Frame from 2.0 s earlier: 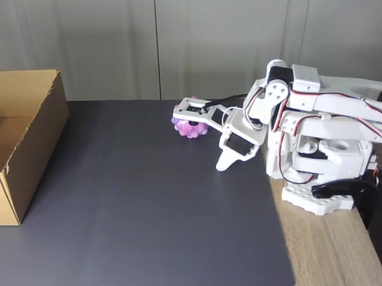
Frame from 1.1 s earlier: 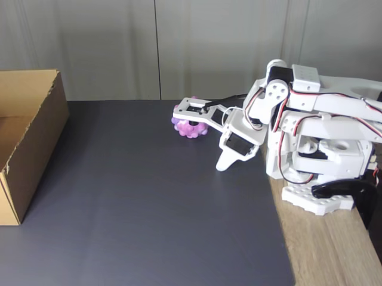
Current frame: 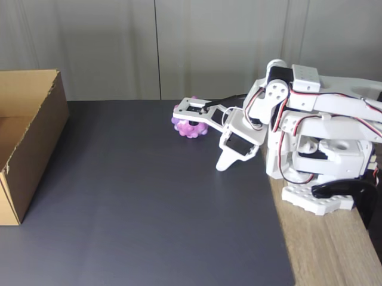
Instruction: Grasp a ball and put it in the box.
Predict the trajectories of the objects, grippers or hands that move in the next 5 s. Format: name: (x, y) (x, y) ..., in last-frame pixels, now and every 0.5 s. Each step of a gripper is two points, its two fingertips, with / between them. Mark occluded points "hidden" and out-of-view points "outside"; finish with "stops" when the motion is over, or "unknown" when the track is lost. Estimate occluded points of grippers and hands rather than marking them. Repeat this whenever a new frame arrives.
gripper: (142, 92)/(142, 92) (142, 92)/(142, 92) (142, 92)/(142, 92) (144, 88)/(144, 88) (151, 78)/(151, 78) (148, 46)/(148, 46) outside outside outside/(149, 9) (148, 5)/(155, 42) (151, 21)/(157, 58)

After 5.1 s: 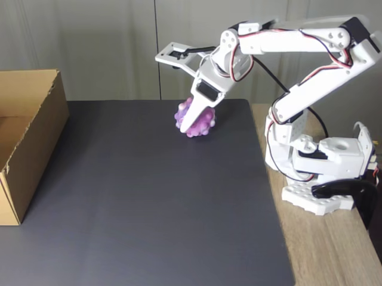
pink and purple bumpy ball: (195, 117) (196, 117) (196, 117) (163, 87) (120, 47) (54, 22) (0, 26) hidden hidden (0, 93) (0, 118)
gripper: (151, 23)/(157, 57) (150, 31)/(153, 50) (144, 35)/(145, 41) (127, 3)/(129, 11) outside outside outside outside outside outside outside

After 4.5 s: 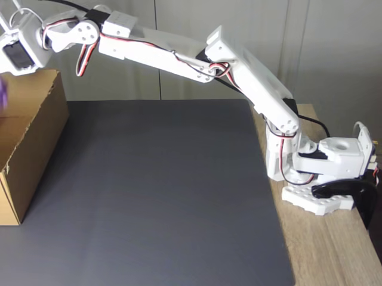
pink and purple bumpy ball: (0, 93) (0, 118) (0, 143) (0, 163) stops
gripper: outside outside outside outside outside outside outside (123, 16)/(123, 16) (135, 30)/(135, 30) (136, 42)/(136, 43) (143, 87)/(143, 88)

